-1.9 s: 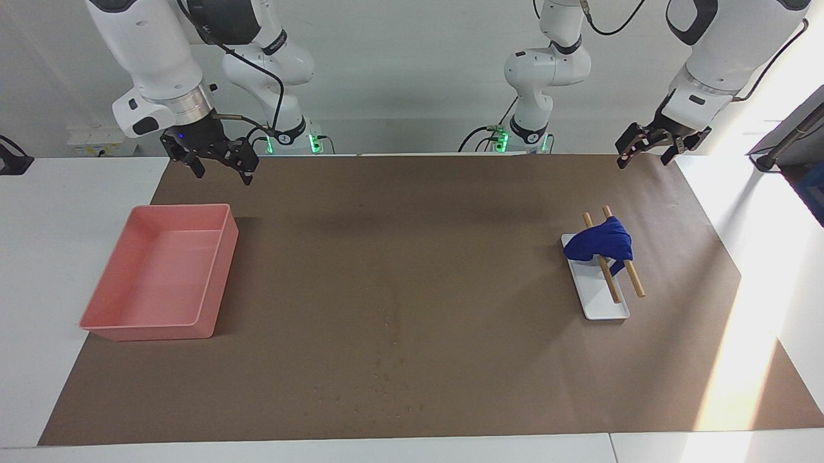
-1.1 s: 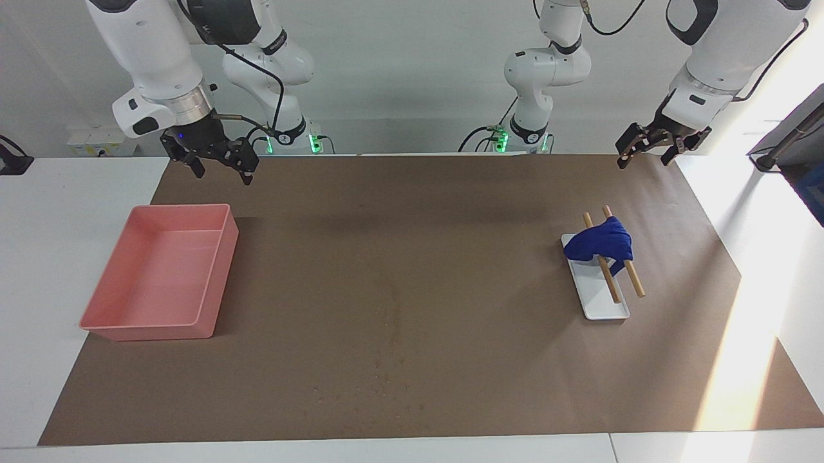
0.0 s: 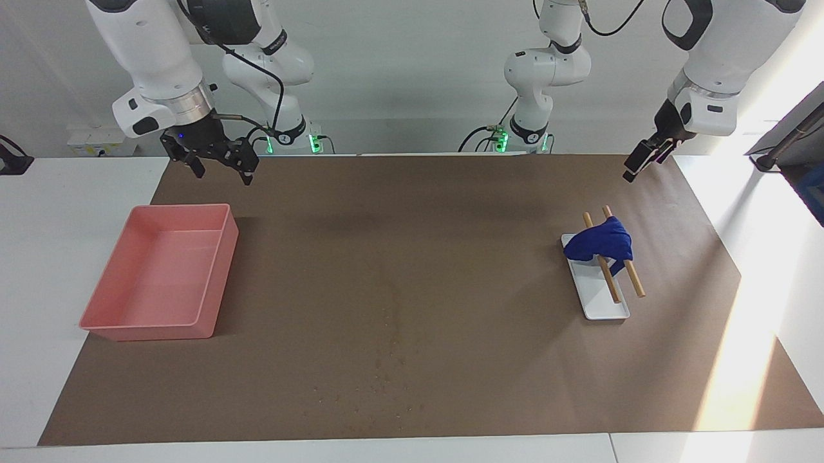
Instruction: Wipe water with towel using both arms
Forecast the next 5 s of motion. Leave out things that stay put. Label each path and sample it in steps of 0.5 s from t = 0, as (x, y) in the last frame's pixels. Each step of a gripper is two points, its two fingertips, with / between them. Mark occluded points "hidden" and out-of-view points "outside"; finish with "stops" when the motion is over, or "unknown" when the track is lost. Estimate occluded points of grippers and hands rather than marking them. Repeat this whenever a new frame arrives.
blue towel: (601, 242) (601, 242) (601, 242) (601, 242) (600, 243) (599, 243) (598, 237) (575, 226) (516, 213) (453, 195) (423, 188)
robot's left gripper: (630, 178)/(658, 161) (629, 197)/(637, 171) (627, 220)/(621, 193) (616, 249)/(607, 221) (610, 250)/(602, 222) (605, 245)/(602, 233) (605, 233)/(604, 228) (597, 218)/(595, 213) (519, 202)/(517, 198) (450, 180)/(447, 175) (429, 174)/(425, 171)
robot's right gripper: (203, 174)/(247, 181) (203, 174)/(247, 181) (203, 174)/(247, 181) (203, 174)/(247, 181) (203, 174)/(247, 181) (203, 174)/(247, 181) (203, 174)/(247, 181) (203, 174)/(247, 181) (201, 174)/(245, 181) (221, 178)/(262, 189) (288, 187)/(314, 204)

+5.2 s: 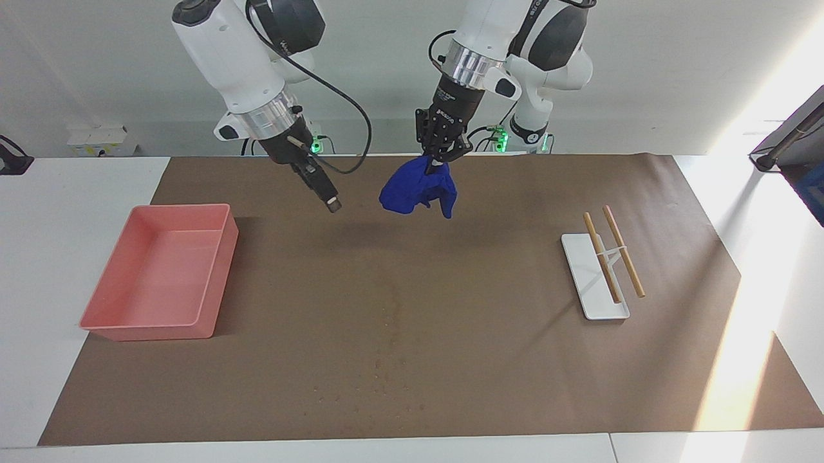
blue towel: (418, 186) (413, 185) (405, 183) (405, 184) (397, 197) (385, 252) (371, 304) (361, 364) (376, 375) (384, 360) (389, 345)
robot's left gripper: (427, 174)/(423, 170) (420, 173)/(416, 169) (412, 169)/(407, 165) (413, 170)/(408, 166) (449, 185)/(420, 163) (520, 210)/(487, 184) (572, 216)/(553, 186) (614, 202)/(618, 173) (647, 185)/(664, 164) (645, 183)/(665, 164) (654, 167)/(692, 158)
robot's right gripper: (319, 187)/(338, 208) (375, 174)/(382, 201) (398, 181)/(404, 200) (402, 190)/(403, 194) (399, 197)/(399, 201) (389, 252)/(389, 256) (369, 323)/(370, 326) (365, 374)/(367, 377) (388, 372)/(390, 375) (383, 349)/(385, 352) (390, 311)/(392, 314)

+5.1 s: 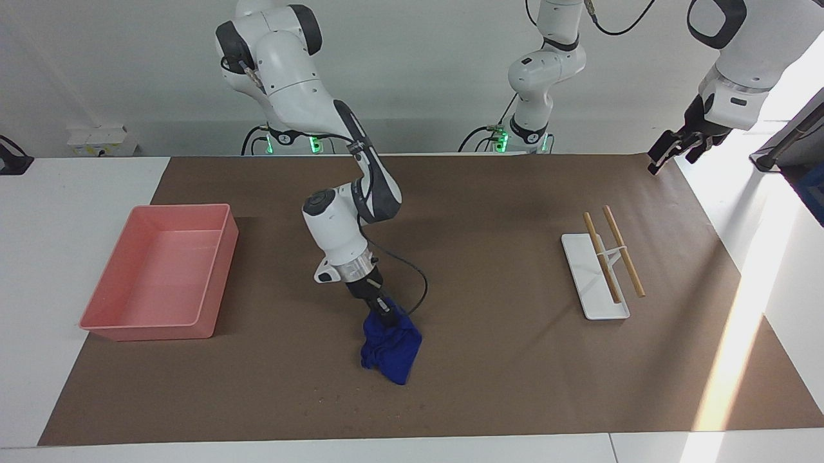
blue towel: (390, 343) (382, 277) (375, 241) (363, 216) (335, 205) (207, 212) (161, 234) (151, 250) (160, 253) (176, 263) (179, 265)
robot's left gripper: (655, 165)/(693, 156) (654, 165)/(695, 157) (650, 161)/(691, 154) (643, 161)/(685, 155) (644, 160)/(686, 154) (643, 160)/(685, 154) (639, 161)/(680, 155) (640, 161)/(681, 154) (634, 161)/(675, 155) stops
robot's right gripper: (389, 305)/(392, 307) (376, 261)/(378, 263) (368, 223)/(371, 225) (354, 203)/(357, 205) (284, 193)/(287, 196) (197, 206)/(201, 207) (143, 230)/(149, 230) (138, 246)/(143, 246) (158, 251)/(180, 254) (179, 230)/(216, 235) (214, 200)/(255, 206)

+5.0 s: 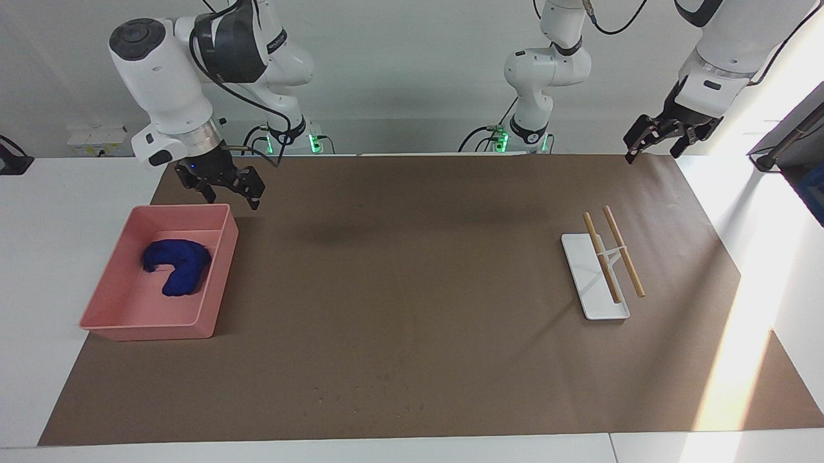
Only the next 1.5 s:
robot's right gripper: (214, 200)/(255, 206) (202, 183)/(245, 189) (193, 180)/(237, 187) (189, 179)/(233, 185)

